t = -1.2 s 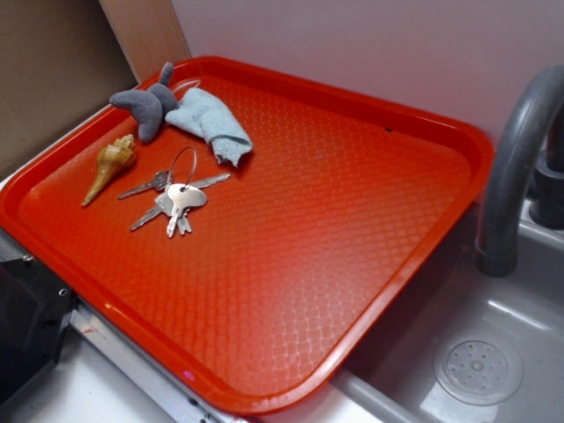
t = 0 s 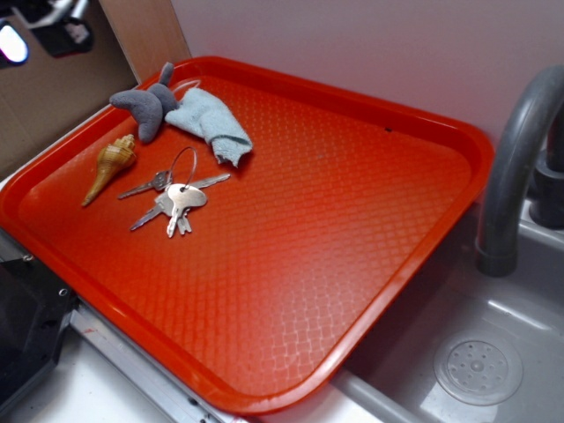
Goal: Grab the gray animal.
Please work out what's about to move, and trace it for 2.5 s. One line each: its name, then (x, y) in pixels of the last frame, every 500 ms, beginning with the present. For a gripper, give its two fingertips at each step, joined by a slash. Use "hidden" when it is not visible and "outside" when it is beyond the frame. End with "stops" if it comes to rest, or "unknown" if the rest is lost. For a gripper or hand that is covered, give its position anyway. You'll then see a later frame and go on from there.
gray plush animal: (147, 104) (147, 104) (147, 104) (145, 101) (142, 96) (100, 34)
robot's right gripper: (31, 55)/(85, 44) (81, 80)/(132, 66) (110, 93)/(161, 83) (152, 105)/(198, 100) (149, 90)/(185, 88) (115, 29)/(154, 28)

